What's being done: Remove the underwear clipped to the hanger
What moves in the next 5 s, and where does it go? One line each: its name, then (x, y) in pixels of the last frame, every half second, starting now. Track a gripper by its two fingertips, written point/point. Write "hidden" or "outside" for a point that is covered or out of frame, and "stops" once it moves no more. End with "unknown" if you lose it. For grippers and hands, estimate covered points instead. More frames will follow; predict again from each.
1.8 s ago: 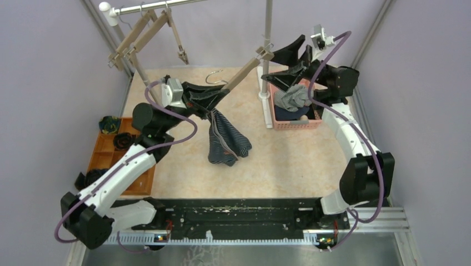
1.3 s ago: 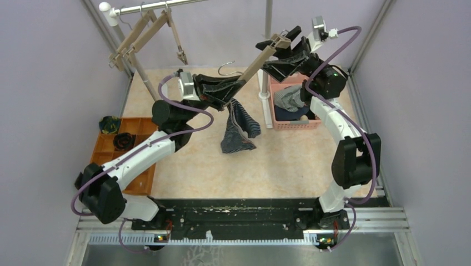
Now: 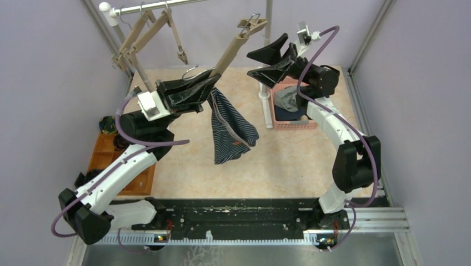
dark striped underwear: (231, 129) (226, 119) (231, 133) (241, 129) (244, 126) (241, 127) (245, 127) (245, 123) (242, 124) (243, 136) (247, 151)
wooden clip hanger: (227, 59) (240, 57) (247, 63) (248, 61) (249, 60) (251, 59) stops
robot's left gripper: (218, 71)/(219, 72) (233, 69)/(233, 70) (239, 73)/(239, 73) (243, 73)/(243, 74) (244, 72)/(244, 72) (246, 70)/(246, 70) (235, 65)/(245, 87) (230, 87)/(241, 101) (227, 88)/(234, 96) (229, 90)/(232, 94) (220, 82)/(234, 98)
robot's right gripper: (247, 71)/(247, 55) (249, 72)/(247, 54) (251, 65)/(249, 44) (249, 56)/(248, 48) (249, 56)/(248, 50) (249, 53)/(249, 52) (251, 53)/(251, 51) (253, 52)/(253, 51) stops

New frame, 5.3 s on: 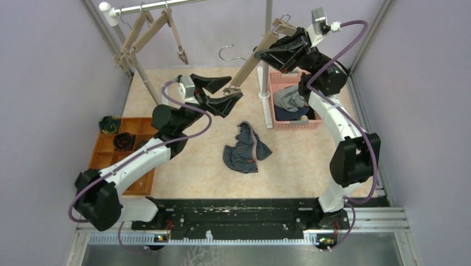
wooden clip hanger: (253, 57) (253, 57) (254, 57) (252, 53) (241, 40) (213, 37) (218, 31) (221, 26) (218, 24) (212, 22) (208, 21)
robot's left gripper: (231, 78)/(242, 92) (236, 78)/(242, 89) (240, 78)/(243, 84) (244, 81)/(244, 81) (230, 66)/(230, 66) (214, 66)/(215, 66) (221, 56)/(221, 56) (221, 49)/(221, 49) (218, 41)/(218, 41) (212, 44)/(213, 44) (210, 41)/(210, 41)
robot's right gripper: (254, 51)/(254, 49) (254, 51)/(254, 49) (253, 52)/(252, 50) (254, 49)/(253, 48) (245, 66)/(246, 50) (252, 96)/(266, 84) (257, 135)/(274, 126) (255, 134)/(272, 126) (249, 148)/(265, 141) (243, 150)/(257, 142) (245, 150)/(246, 150)

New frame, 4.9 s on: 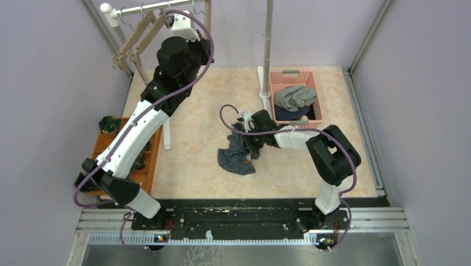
dark striped underwear: (238, 151) (246, 150) (265, 124) (289, 101) (307, 86) (307, 87) (303, 91) (296, 97) (292, 101) stops
wooden clip hanger: (207, 21) (214, 18) (208, 13) (209, 10) (210, 13) (210, 19) (210, 22) stops
robot's left gripper: (209, 41)/(209, 41) (216, 37)/(216, 37) (211, 29)/(211, 29) (213, 28)/(213, 28) (210, 39)/(218, 37) (207, 44)/(220, 42) (199, 53)/(214, 52) (194, 81)/(204, 82) (194, 108)/(204, 110) (192, 120)/(200, 120) (173, 128)/(183, 126)
robot's right gripper: (244, 151)/(246, 149) (253, 143)/(254, 143) (267, 116)/(268, 116) (297, 92)/(298, 91) (312, 76)/(313, 76) (313, 77)/(314, 77) (311, 80)/(312, 80) (301, 81)/(302, 81) (290, 100)/(290, 100) (290, 94)/(302, 93) (306, 85)/(331, 86)

